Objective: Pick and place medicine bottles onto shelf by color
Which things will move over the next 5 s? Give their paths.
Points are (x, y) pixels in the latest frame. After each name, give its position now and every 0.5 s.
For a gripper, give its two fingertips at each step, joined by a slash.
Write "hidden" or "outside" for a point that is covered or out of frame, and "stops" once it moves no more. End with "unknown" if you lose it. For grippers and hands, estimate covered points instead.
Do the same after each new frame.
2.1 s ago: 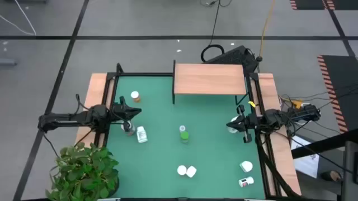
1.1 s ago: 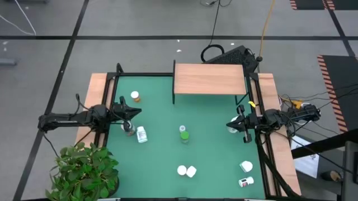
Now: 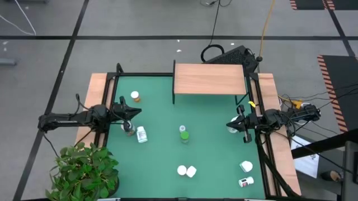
robot's left gripper: (142, 110)/(142, 111) (142, 108)/(142, 109) (141, 107)/(141, 108) (139, 104)/(139, 105) (138, 93)/(140, 95) (137, 81)/(143, 88) (133, 81)/(142, 88) (131, 90)/(140, 95) (131, 93)/(140, 98) (132, 94)/(138, 97) (138, 79)/(144, 84)
robot's right gripper: (226, 126)/(226, 126) (226, 126)/(226, 126) (227, 125)/(227, 125) (229, 112)/(230, 109) (230, 107)/(233, 99) (228, 106)/(232, 99) (224, 109)/(228, 102) stops

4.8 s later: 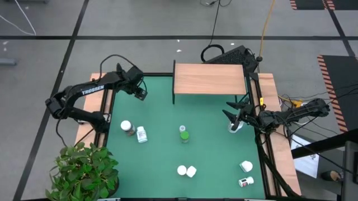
orange pill bottle with white cap: hidden hidden (167, 55) (179, 59) (182, 65) stops
robot's left gripper: (135, 89)/(141, 93) (144, 68)/(150, 73) (165, 54)/(171, 60) (177, 58)/(181, 64) (179, 62)/(183, 68) (179, 61)/(183, 67) (177, 59)/(183, 68) (169, 56)/(176, 66) (156, 77)/(163, 88) (148, 103)/(152, 114) (129, 112)/(136, 122)

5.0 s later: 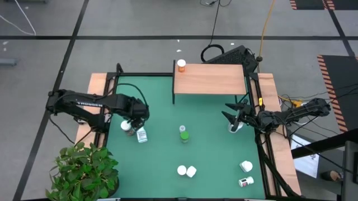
gray bottle with white cap: (128, 128) (128, 128) hidden hidden hidden hidden (156, 103) (164, 93) (177, 78) (182, 72) (181, 71)
robot's left gripper: (129, 112)/(136, 122) (126, 119)/(133, 129) (124, 119)/(131, 130) (122, 121)/(129, 131) (124, 124)/(130, 132) (130, 118)/(137, 125) (145, 102)/(151, 110) (160, 87)/(164, 96) (171, 70)/(174, 79) (176, 65)/(179, 73) (175, 65)/(179, 73)

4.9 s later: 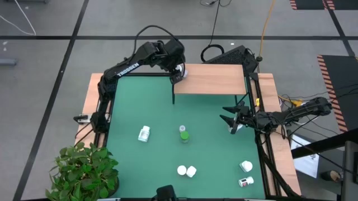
robot's left gripper: (175, 65)/(179, 73) (176, 65)/(179, 74) (175, 64)/(180, 75) (178, 62)/(183, 73) (171, 60)/(177, 72) (162, 79)/(168, 91) (150, 101)/(158, 110) (141, 123)/(149, 131) (146, 130)/(152, 139) (142, 130)/(150, 138) (141, 137)/(149, 146)
robot's right gripper: (220, 115)/(223, 108) (220, 115)/(223, 108) (220, 115)/(223, 108) (220, 115)/(223, 108) (220, 115)/(223, 108) (220, 115)/(223, 108) (220, 116)/(222, 109) (220, 115)/(222, 109) (220, 115)/(222, 109) (219, 120)/(220, 113) (219, 127)/(219, 119)

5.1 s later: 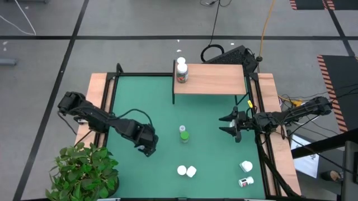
white bottle with pale blue label: (144, 141) (144, 140) hidden (152, 136) (167, 136) (183, 131) (186, 132) (191, 144) (192, 145) (195, 145) (195, 126)
robot's left gripper: (142, 139)/(150, 148) (140, 137)/(147, 145) (139, 132)/(146, 141) (141, 135)/(145, 142) (164, 135)/(166, 142) (187, 127)/(186, 137) (190, 131)/(186, 141) (195, 143)/(189, 151) (196, 144)/(190, 152) (196, 139)/(189, 150) (193, 117)/(193, 131)
robot's right gripper: (219, 128)/(219, 120) (219, 128)/(219, 120) (220, 126)/(219, 118) (221, 126)/(220, 117) (223, 131)/(220, 121) (216, 132)/(213, 123) (202, 134)/(201, 124) (195, 146)/(189, 137) (193, 148)/(189, 141) (197, 147)/(192, 141) (195, 130)/(194, 123)

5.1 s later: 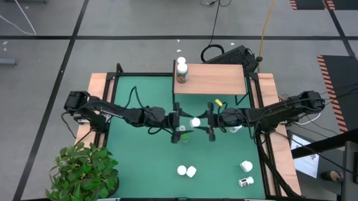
white bottle with pale blue label: (195, 122) (195, 120) (193, 117) (190, 105) (186, 93) (183, 85) (183, 85) (183, 84) (181, 84) stops
robot's left gripper: (194, 118)/(194, 131) (196, 113)/(197, 126) (197, 114)/(198, 123) (196, 109)/(196, 116) (188, 85)/(190, 92) (185, 81)/(187, 88) (186, 81)/(187, 88) (183, 79)/(185, 86) (182, 79)/(184, 86) (180, 78)/(183, 87) (178, 77)/(181, 86)
robot's right gripper: (194, 126)/(194, 119) (193, 124)/(193, 117) (193, 123)/(193, 116) (194, 120)/(196, 109) (200, 118)/(203, 104) stops

